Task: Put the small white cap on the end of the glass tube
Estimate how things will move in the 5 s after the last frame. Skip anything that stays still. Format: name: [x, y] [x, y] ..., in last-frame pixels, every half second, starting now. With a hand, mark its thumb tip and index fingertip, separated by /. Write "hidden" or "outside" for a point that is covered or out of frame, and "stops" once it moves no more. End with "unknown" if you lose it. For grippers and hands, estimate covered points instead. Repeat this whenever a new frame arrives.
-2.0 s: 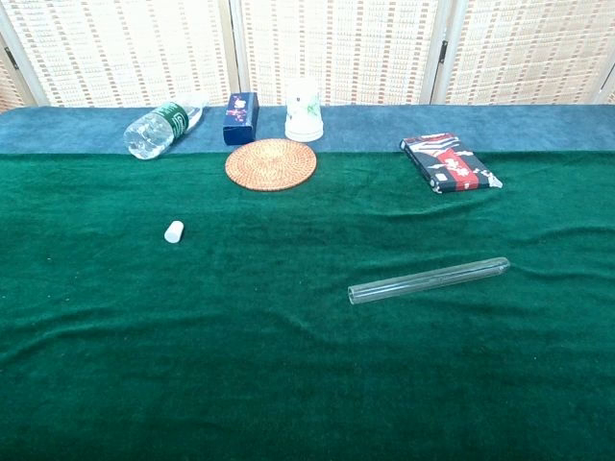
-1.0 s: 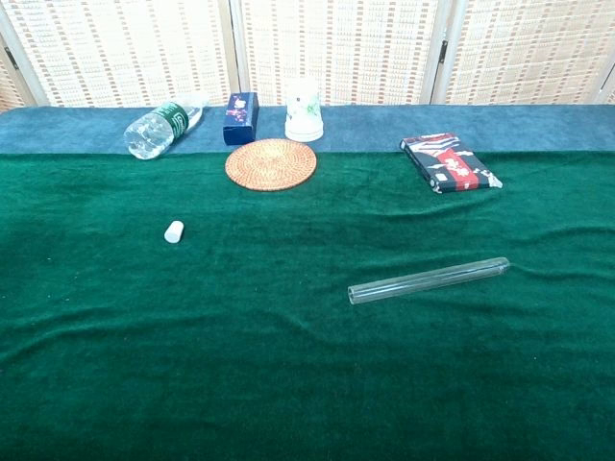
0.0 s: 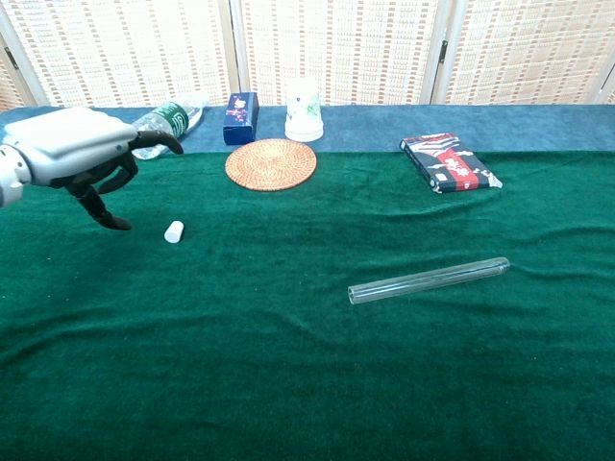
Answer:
small white cap: [174, 231] [174, 231] [174, 229] [175, 221] [176, 217] stops
left robot hand: [129, 227]/[181, 152] [159, 233]/[207, 156] [175, 230]/[219, 155] [177, 218]/[218, 145] [175, 208]/[214, 135] [177, 205]/[214, 135] [175, 199]/[213, 126] [171, 197]/[197, 149] [177, 206]/[193, 182] [177, 216]/[192, 195] [173, 219]/[186, 201]

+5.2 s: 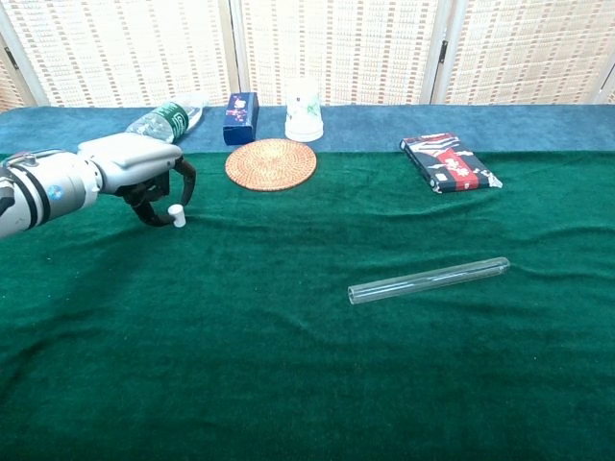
small white cap: [177, 215] [177, 215] [170, 203] [138, 169] [95, 152] [82, 161] [83, 167] [81, 170] [78, 171] [87, 159] [115, 114]
clear glass tube: [429, 280] [429, 280] [429, 280] [429, 280] [429, 280] [429, 280] [429, 280] [428, 280] [426, 280] [424, 260] [391, 209]
left robot hand: [173, 219]/[184, 204] [174, 218]/[184, 206] [168, 205]/[178, 193] [135, 172]/[145, 158] [90, 155]/[101, 139] [76, 164]/[87, 148] [77, 171]/[89, 154] [76, 173]/[86, 157] [73, 175]/[84, 158] [82, 162]/[91, 146] [106, 115]/[115, 97]
right robot hand: outside outside outside outside [577, 253]/[543, 205] [499, 297]/[460, 252] [463, 300]/[432, 265] [449, 295]/[426, 270] [437, 289]/[421, 273] [437, 267]/[423, 251] [402, 221]/[393, 205]

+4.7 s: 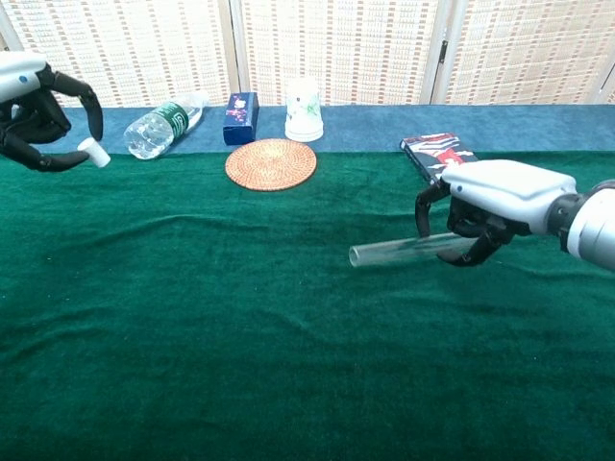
small white cap: [93, 152] [129, 88] [193, 93] [211, 94] [215, 95] [216, 95] [217, 97] [218, 101] [214, 120] [250, 191] [269, 249]
clear glass tube: [423, 247] [369, 184] [316, 175] [299, 173] [291, 171] [284, 167] [278, 167] [276, 169] [283, 174] [330, 202] [346, 243]
left robot hand: [87, 155]/[97, 139] [118, 88]/[127, 68] [181, 94]/[193, 73] [200, 95]/[210, 74] [202, 96]/[213, 75] [204, 96]/[215, 75] [207, 99]/[218, 78] [209, 102]/[220, 84] [194, 116]/[209, 17] [136, 127]/[170, 4] [104, 137]/[139, 15]
right robot hand: [438, 254]/[425, 237] [379, 200]/[372, 183] [327, 193]/[322, 179] [310, 193]/[306, 178] [302, 191]/[298, 176] [294, 189]/[291, 174] [287, 189]/[284, 173] [284, 190]/[282, 175] [298, 193]/[293, 178] [341, 215]/[335, 199] [354, 252]/[349, 237]

